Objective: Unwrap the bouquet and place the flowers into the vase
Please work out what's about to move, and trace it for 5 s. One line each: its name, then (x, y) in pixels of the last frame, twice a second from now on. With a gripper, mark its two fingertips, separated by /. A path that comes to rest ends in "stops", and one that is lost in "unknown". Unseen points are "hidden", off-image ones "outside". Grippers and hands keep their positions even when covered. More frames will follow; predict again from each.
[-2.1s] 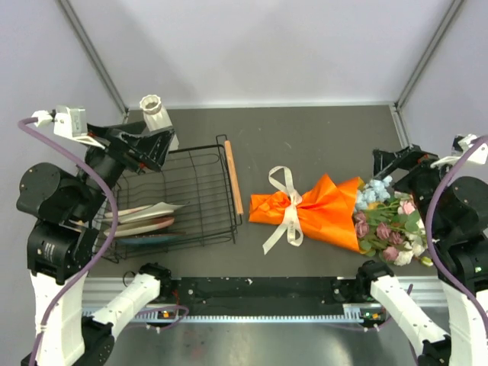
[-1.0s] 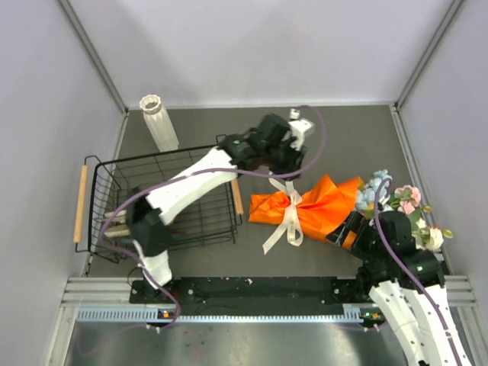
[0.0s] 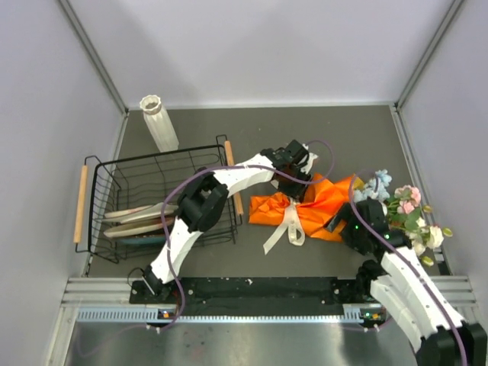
flower bouquet in orange wrapping: (351, 213) (331, 197) (314, 183) (315, 183) (315, 179) (315, 172) stops
cream ribbon: (288, 212) (297, 215) (303, 218) (303, 219) (302, 215) (300, 207) stops
robot's left gripper: (294, 199)/(302, 203) (290, 210)/(299, 213) (303, 205)/(314, 208) (293, 183)/(310, 189) (291, 193)/(308, 194) (296, 192)/(314, 194) (274, 181)/(292, 186) (279, 197)/(292, 199) (280, 202)/(292, 203) (280, 202)/(291, 204) (279, 202)/(287, 203)
robot's right gripper: (326, 227)/(347, 242) (319, 187)/(341, 197) (315, 168)/(336, 176) (320, 193)/(340, 203) (311, 186)/(329, 195) (317, 157)/(337, 167) (324, 202)/(343, 208) (312, 216)/(319, 218) (307, 214)/(314, 215) (311, 213)/(313, 213) (315, 216)/(315, 216)

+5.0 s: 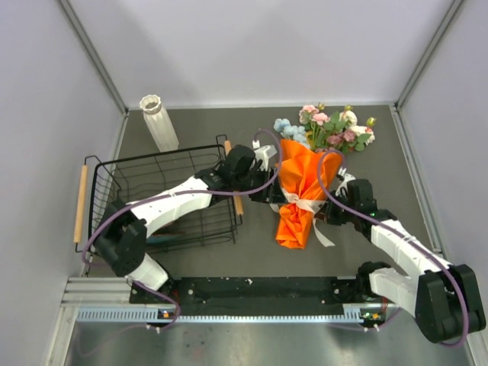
robot's left gripper: (279, 201)/(287, 202) (272, 197)/(288, 206) (268, 197)/(281, 206) (270, 198)/(277, 205) (274, 191)/(283, 201) (279, 198)/(279, 198) (275, 189)/(275, 189) (278, 195)/(291, 202) (275, 192)/(289, 199) (283, 196)/(292, 202) (281, 200)/(289, 206)
robot's right gripper: (315, 216)/(315, 216) (317, 209)/(317, 209) (317, 208)/(317, 208) (317, 209)/(317, 209) (316, 209)/(316, 209) (316, 209)/(316, 209) (323, 205)/(323, 205) (322, 205)/(322, 205) (314, 213)/(314, 213) (314, 216)/(314, 216) (315, 217)/(315, 217)

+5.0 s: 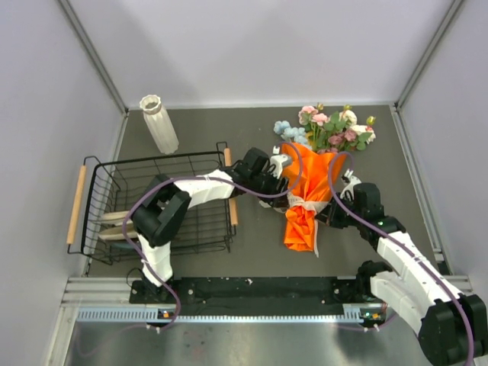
flower bouquet in orange wrapping: (317, 172) (317, 172) (317, 172) (317, 171) (317, 167) (313, 165) (314, 165) (316, 166) (317, 164) (312, 156) (311, 157)
cream ribbon: (300, 207) (299, 207) (300, 208) (300, 205) (310, 201) (313, 201) (323, 200) (332, 200) (335, 197) (332, 183) (329, 185)
robot's left gripper: (280, 200)/(289, 207) (281, 195)/(291, 204) (284, 209)/(285, 209) (279, 197)/(279, 197) (281, 177)/(281, 177) (264, 167)/(264, 167) (261, 171)/(261, 171) (264, 174)/(264, 174) (259, 169)/(259, 169) (221, 140)/(221, 140) (219, 154)/(219, 154)
robot's right gripper: (315, 217)/(315, 217) (315, 216)/(315, 216) (315, 215)/(315, 215) (323, 217)/(323, 217) (340, 212)/(340, 212) (357, 216)/(357, 216) (393, 210)/(393, 210) (424, 209)/(424, 209) (431, 204)/(431, 204) (431, 204)/(431, 204) (435, 210)/(435, 210)

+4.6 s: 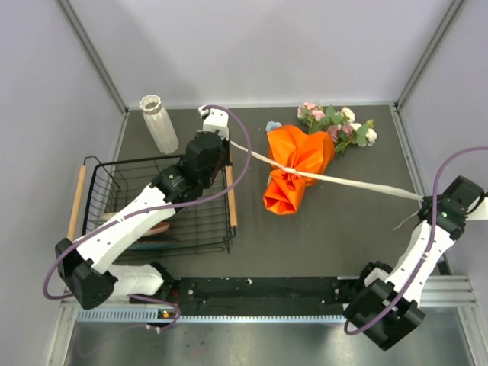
flower bouquet in orange wrapping: (310, 154) (311, 158) (306, 173) (306, 173) (307, 173) (308, 172) (311, 173) (314, 175) stops
cream ribbon: (329, 179) (329, 188) (318, 209) (318, 207) (317, 204) (317, 202) (310, 201) (301, 201) (297, 201) stops
robot's left gripper: (225, 142)/(225, 142) (221, 156)/(221, 156) (273, 176)/(273, 176) (269, 167)/(269, 167) (265, 164)/(265, 164) (262, 157)/(262, 157) (230, 158)/(230, 158) (197, 146)/(197, 146) (164, 148)/(164, 148) (187, 151)/(194, 151) (242, 160)/(250, 166)
robot's right gripper: (433, 205)/(433, 205) (435, 210)/(435, 210) (394, 186)/(399, 193) (302, 205)/(319, 205) (286, 221)/(299, 216) (298, 211)/(298, 211) (322, 213)/(322, 213) (325, 215)/(325, 215) (325, 215)/(325, 215) (319, 216)/(320, 216) (302, 228)/(309, 228)

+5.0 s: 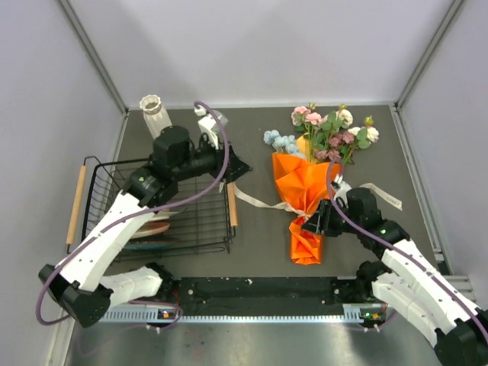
robot's left gripper: (245, 162)/(253, 167) (287, 206)/(291, 208) (293, 212)/(297, 214) (295, 220)/(299, 221) (293, 224)/(296, 226) (291, 227)/(294, 229) (291, 227)/(294, 229) (291, 228)/(294, 229) (290, 226)/(296, 228) (293, 205)/(309, 214) (286, 199)/(298, 207)
robot's right gripper: (302, 226)/(309, 227) (310, 206)/(314, 207) (308, 215)/(311, 215) (309, 215)/(312, 215) (309, 212)/(310, 212) (307, 214)/(310, 213) (306, 215)/(308, 215) (313, 208)/(313, 208) (332, 201)/(332, 201) (331, 208)/(337, 210) (318, 201)/(336, 206)

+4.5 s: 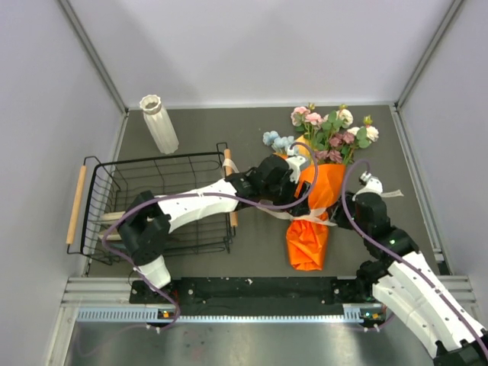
robot's left gripper: (295, 204)/(309, 213) (286, 198)/(298, 207) (284, 206)/(295, 214) (283, 209)/(294, 217) (283, 209)/(294, 216) (293, 204)/(309, 213) (311, 207)/(320, 218) (304, 214)/(311, 222) (300, 197)/(308, 205) (309, 213)/(309, 213) (329, 181)/(329, 181)
robot's right gripper: (328, 209)/(336, 211) (318, 200)/(336, 204) (312, 218)/(318, 223) (310, 206)/(315, 212) (312, 197)/(313, 199) (333, 185)/(334, 187) (331, 190)/(331, 192) (331, 191)/(331, 193) (331, 192)/(331, 194) (330, 193)/(330, 196) (313, 203)/(326, 208)

